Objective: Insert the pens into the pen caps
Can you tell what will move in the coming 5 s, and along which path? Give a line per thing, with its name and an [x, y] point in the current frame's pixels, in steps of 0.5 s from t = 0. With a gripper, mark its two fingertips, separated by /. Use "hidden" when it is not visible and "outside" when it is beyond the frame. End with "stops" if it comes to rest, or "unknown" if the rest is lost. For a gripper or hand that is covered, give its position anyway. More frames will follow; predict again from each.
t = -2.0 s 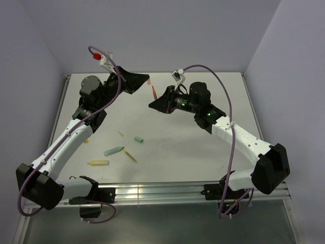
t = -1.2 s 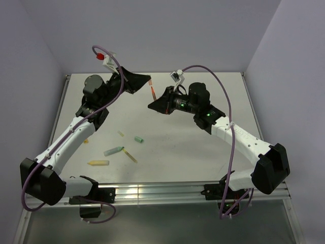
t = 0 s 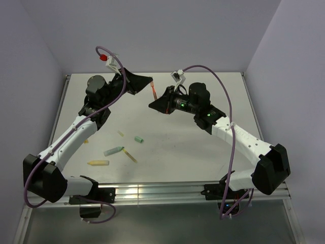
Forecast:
thin orange pen: [156, 99] [156, 99] [161, 100] [161, 104] [163, 107] [165, 109] [166, 111] [166, 112] [166, 111] [166, 112] [166, 109]
translucent orange pen cap: [151, 82] [152, 83] [157, 86] [157, 92] [159, 95] [161, 98] [162, 100] [162, 101] [161, 101] [161, 102] [162, 98]
robot's left gripper: [151, 78]/[151, 78] [152, 79]/[152, 79] [157, 82]/[157, 82] [157, 90]/[157, 90] [159, 94]/[159, 94] [161, 96]/[161, 96] [163, 99]/[163, 99] stops
robot's right gripper: [149, 105]/[150, 105] [149, 105]/[150, 104] [154, 104]/[155, 104] [154, 111]/[155, 110] [155, 114]/[156, 113] [156, 115]/[157, 114] [158, 118]/[159, 117] stops

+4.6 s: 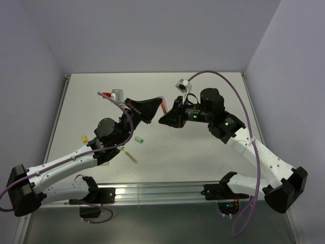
thin orange pen: [166, 112] [166, 108] [170, 101] [170, 102] [166, 109] [164, 111] [164, 110] [162, 104] [159, 100] [157, 101] [162, 105]
translucent orange pen cap: [161, 102] [162, 97] [168, 88] [167, 89] [163, 95] [161, 98] [161, 97] [158, 92] [155, 88] [153, 89] [156, 93]
robot's left gripper: [163, 102]/[163, 102] [163, 99]/[163, 99] [154, 82]/[164, 84] [151, 73]/[163, 82] [161, 88]/[169, 98] [166, 94]/[170, 99] [169, 96]/[170, 98] [165, 89]/[166, 90] [160, 83]/[161, 84] [158, 84]/[159, 85] [163, 92]/[164, 93]
robot's right gripper: [159, 119]/[160, 118] [159, 117]/[159, 116] [162, 102]/[162, 100] [158, 112]/[158, 110] [154, 118]/[154, 116] [154, 118]/[154, 116] [155, 116]/[155, 114] [154, 108]/[155, 107] [151, 102]/[153, 101] [151, 103]/[153, 101] [154, 111]/[155, 109]

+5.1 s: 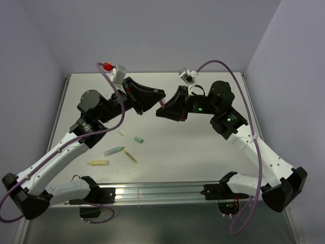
thin orange pen: [164, 107] [164, 101] [162, 96] [158, 94] [152, 94] [152, 106] stops
translucent orange pen cap: [157, 95] [157, 89] [157, 84] [155, 84] [150, 85] [150, 99] stops
robot's left gripper: [164, 93]/[165, 94] [164, 87]/[165, 88] [162, 81]/[164, 81] [154, 79]/[155, 79] [153, 84]/[154, 84] [151, 99]/[152, 99] [149, 101]/[153, 100] [147, 99]/[152, 98] [128, 108]/[133, 106] [114, 135]/[121, 131] [118, 145]/[122, 142]
robot's right gripper: [156, 111]/[157, 110] [156, 107]/[156, 105] [156, 100]/[157, 99] [162, 102]/[173, 94] [176, 99]/[191, 95] [175, 99]/[190, 95] [175, 99]/[189, 96] [175, 99]/[189, 96] [175, 101]/[190, 97] [172, 103]/[186, 100] [171, 104]/[184, 101]

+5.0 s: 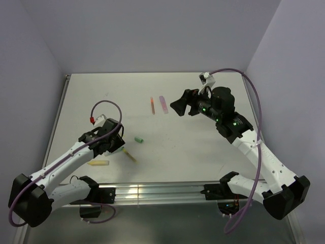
thin yellow pen: [130, 156] [130, 156] [129, 156] [128, 156] [126, 155] [124, 150] [128, 134] [141, 109] [152, 107] [157, 106] [159, 107]
robot's left gripper: [118, 145]/[122, 142] [119, 151]/[124, 147] [121, 152]/[126, 148] [123, 152]/[125, 151] [124, 152]/[125, 151] [120, 146]/[121, 145] [125, 130]/[125, 129] [136, 100]/[136, 100] [150, 98]/[151, 98] [155, 99]/[156, 98] [153, 100]/[158, 99]
robot's right gripper: [171, 104]/[184, 101] [170, 105]/[183, 102] [170, 105]/[183, 102] [170, 105]/[183, 102] [170, 105]/[183, 102] [170, 105]/[183, 102] [167, 108]/[179, 104] [157, 114]/[165, 111] [150, 112]/[157, 109] [151, 110]/[153, 110] [152, 111]/[153, 111]

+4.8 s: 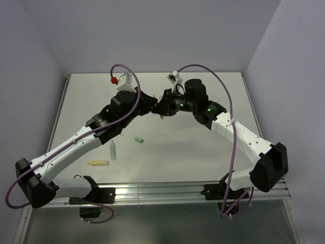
translucent yellow pen cap: [121, 134] [121, 134] [121, 134] [121, 134] [121, 134] [121, 134] [137, 102] [154, 77] [157, 86] [158, 87] [159, 88]
robot's left gripper: [155, 99]/[156, 99] [142, 100]/[153, 94] [122, 117]/[131, 111] [116, 132]/[123, 126] [117, 134]/[122, 129] [119, 132]/[121, 131] [129, 112]/[129, 112] [154, 73]/[154, 73] [157, 83]/[157, 83] [158, 84]/[158, 84] [160, 86]/[160, 86]

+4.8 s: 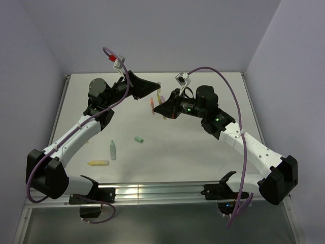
thin yellow pen: [161, 107] [162, 107] [163, 107] [166, 104] [168, 105] [169, 107] [171, 106] [172, 105] [172, 104] [172, 103] [172, 107]
translucent yellow pen cap: [159, 88] [159, 89] [160, 89] [164, 91] [166, 93] [167, 95] [169, 94] [170, 93] [170, 92] [170, 91] [172, 94]
robot's left gripper: [159, 85]/[159, 85] [160, 86]/[160, 86] [160, 86]/[160, 86] [163, 89]/[163, 89] [165, 90]/[165, 90] [168, 93]/[168, 93] [170, 94]/[170, 94] [173, 90]/[173, 90] [173, 88]/[173, 88] [171, 91]/[171, 91] [173, 95]/[173, 95]
robot's right gripper: [154, 109]/[155, 109] [155, 109]/[156, 109] [156, 109]/[157, 108] [159, 106]/[160, 105] [159, 105]/[160, 105] [161, 108]/[162, 107] [164, 108]/[165, 107] [167, 103]/[168, 103] [167, 102]/[169, 101] [165, 105]/[166, 104] [164, 109]/[165, 107]

